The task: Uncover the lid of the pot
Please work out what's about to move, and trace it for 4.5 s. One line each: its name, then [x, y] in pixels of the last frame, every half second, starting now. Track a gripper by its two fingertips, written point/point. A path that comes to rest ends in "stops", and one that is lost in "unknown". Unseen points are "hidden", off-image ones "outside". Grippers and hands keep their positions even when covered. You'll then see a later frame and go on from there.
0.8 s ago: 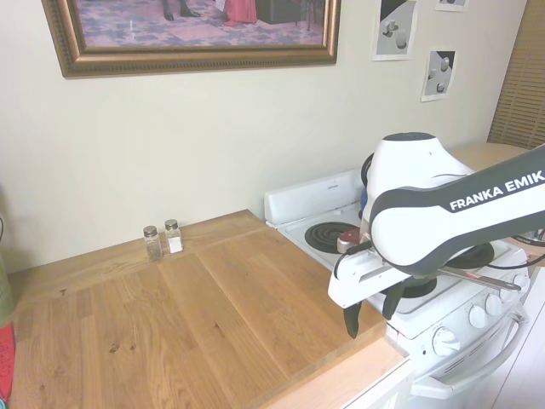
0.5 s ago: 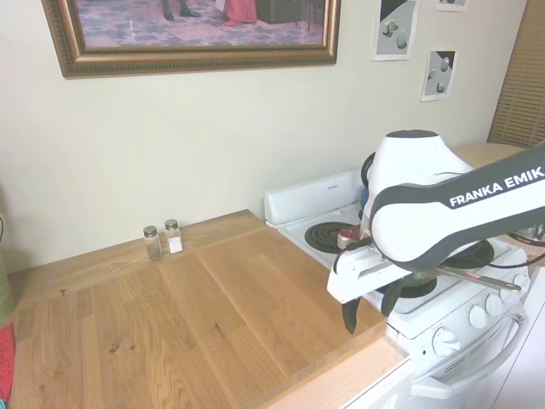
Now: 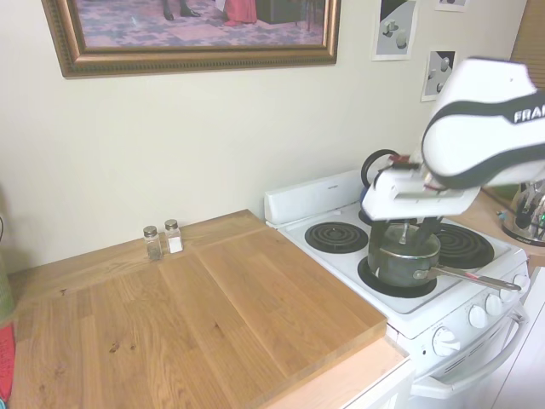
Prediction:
glass pot lid: [404, 239] [404, 239] [404, 239] [404, 239] [402, 230] [398, 219] [340, 231] [304, 266] [295, 283] [295, 285]
robot gripper: [376, 250]/[416, 247] [382, 225]/[419, 231] [390, 224]/[416, 228] [398, 224]/[412, 226] [397, 215]/[408, 216] [395, 203]/[403, 203] [336, 214]/[343, 214] [299, 250]/[305, 249] [295, 270]/[300, 268] [291, 271]/[304, 265]

